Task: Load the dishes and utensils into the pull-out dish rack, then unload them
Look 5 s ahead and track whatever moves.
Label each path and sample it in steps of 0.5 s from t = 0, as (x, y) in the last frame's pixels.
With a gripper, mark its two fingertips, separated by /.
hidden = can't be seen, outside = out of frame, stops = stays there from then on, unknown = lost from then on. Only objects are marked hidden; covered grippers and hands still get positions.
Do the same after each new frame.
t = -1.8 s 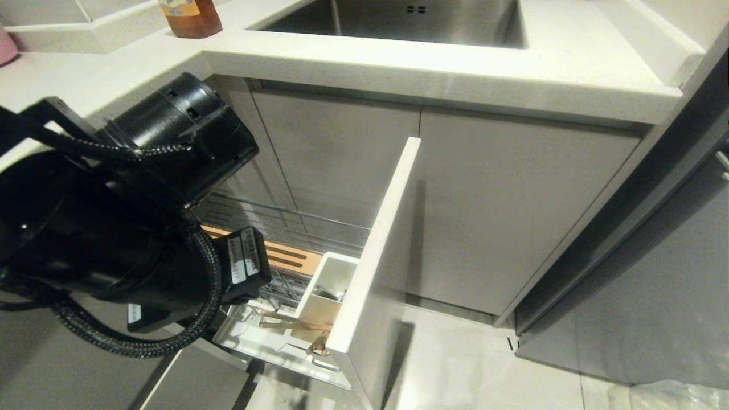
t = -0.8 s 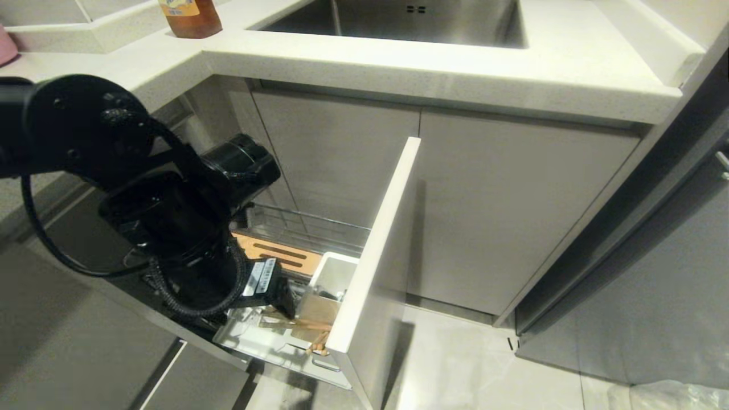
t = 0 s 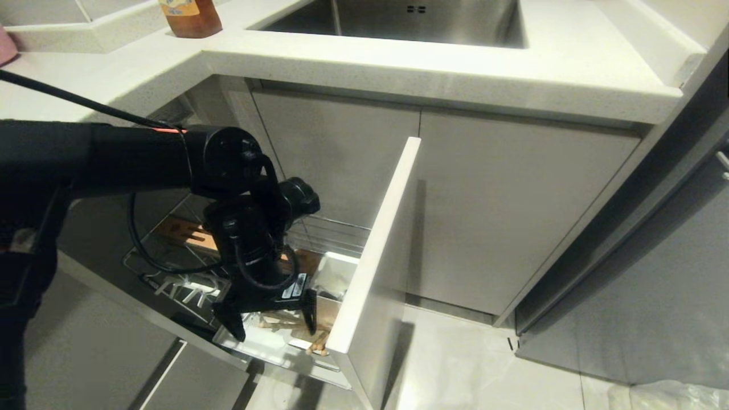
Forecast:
wooden chopstick: (300, 322) (300, 322) (300, 322) (300, 322) (300, 322) (300, 322) (300, 322) (299, 322) (294, 318) (290, 311) (284, 303)
pull-out dish rack drawer with grey front: (305, 273) (305, 273) (305, 273) (305, 273) (305, 273) (305, 273) (305, 273) (304, 273) (291, 270) stops
robot's left gripper: (241, 339)/(309, 334) (226, 350)/(298, 353) (242, 341)/(309, 344) (242, 341)/(309, 344) (227, 337)/(298, 339) (229, 337)/(297, 343) (237, 344)/(303, 350) (252, 344)/(289, 348) (269, 346)/(275, 346) (270, 342)/(275, 342) (259, 329)/(265, 329)

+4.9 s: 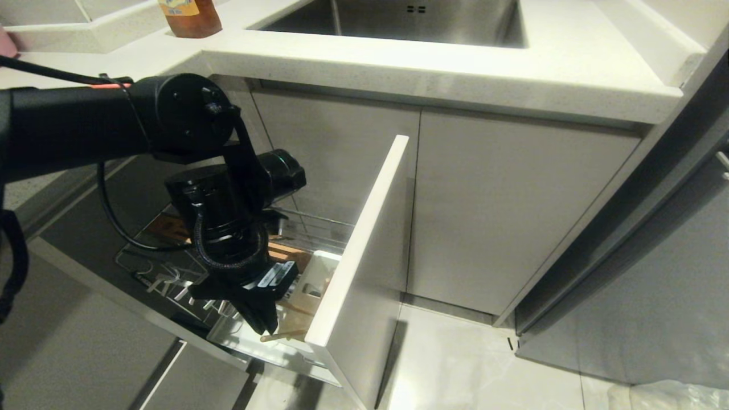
wooden chopstick: (287, 305) (277, 296) (266, 286) (236, 267) (142, 216) (48, 165) hidden hidden hidden hidden hidden
robot's left gripper: (262, 332)/(268, 332) (249, 322)/(255, 323) (231, 314)/(237, 314) (203, 306)/(209, 305) (112, 298)/(118, 297) outside outside outside outside outside outside

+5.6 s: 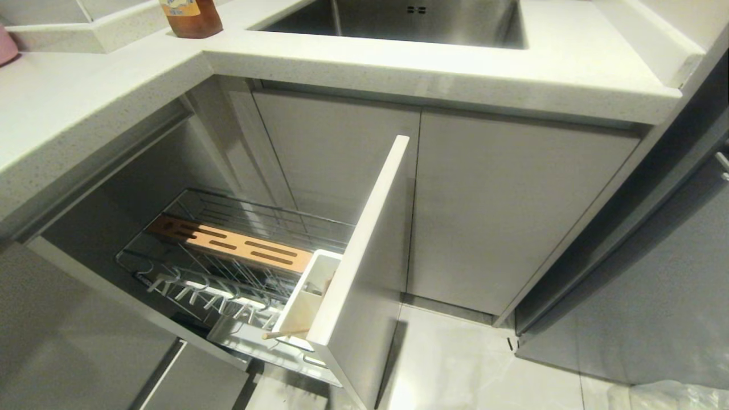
robot's left gripper: outside outside outside outside outside (171, 285)/(172, 284) (217, 335)/(260, 321) (243, 364)/(304, 342) (242, 377)/(310, 354) (257, 373)/(297, 359) (280, 367)/(285, 365)

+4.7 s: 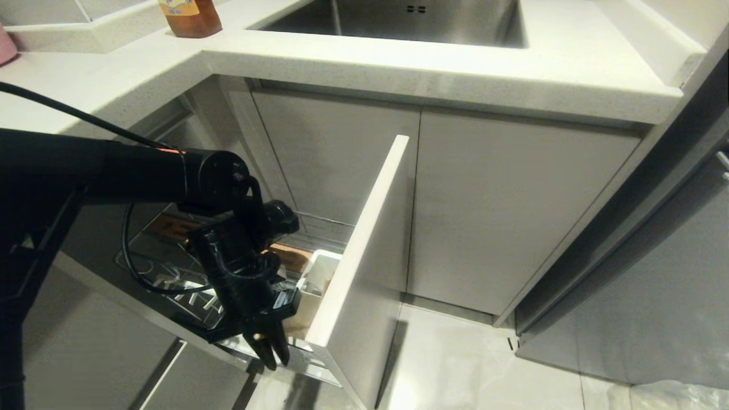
wooden chopstick: (292, 331) (292, 328) (262, 310) (230, 290) hidden hidden hidden hidden hidden hidden hidden
robot's left gripper: (272, 367)/(284, 363) (282, 367)/(288, 364) (265, 362)/(272, 359) (236, 351)/(243, 346) (135, 311)/(141, 305) outside outside outside outside outside outside

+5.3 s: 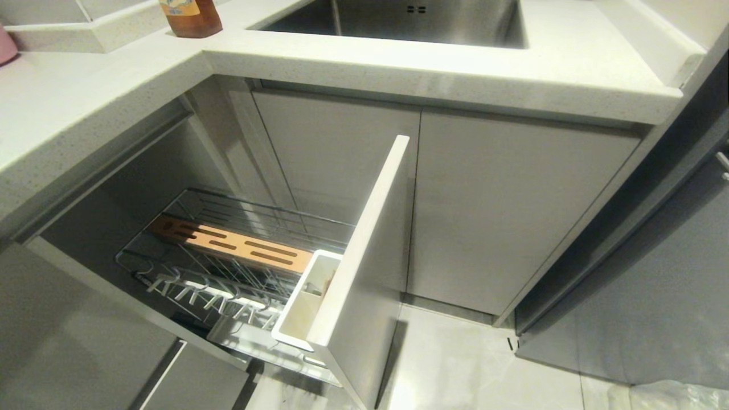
pull-out dish rack drawer with grey front: (289, 270) (289, 270) (289, 270) (289, 270) (289, 270) (289, 270) (289, 270) (288, 270) (278, 268) (262, 266) (240, 260)
robot's left gripper: outside outside outside outside outside (274, 132)/(275, 131) (399, 310)/(401, 310) (377, 299)/(379, 299) (351, 280)/(352, 280) (325, 259)/(327, 259) (286, 234)/(287, 234)

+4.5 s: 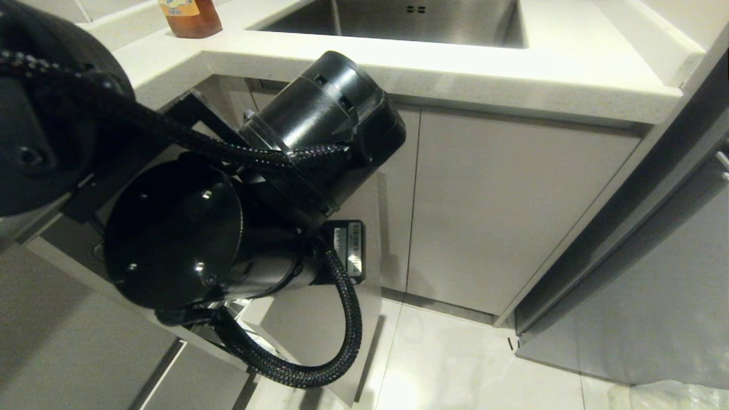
wooden chopstick: hidden hidden hidden hidden hidden (7, 91) (7, 91) (7, 91) (7, 91) (19, 107) (35, 128)
pull-out dish rack drawer with grey front: (261, 265) (239, 260) (207, 249) (168, 233) (166, 232) (166, 232) (166, 232) (166, 232) (166, 232) (181, 243) (200, 257)
robot's left gripper: (324, 258)/(325, 258) (282, 232)/(283, 232) (186, 204)/(188, 204) (179, 198)/(180, 198) (96, 142)/(98, 142) outside outside outside outside stops

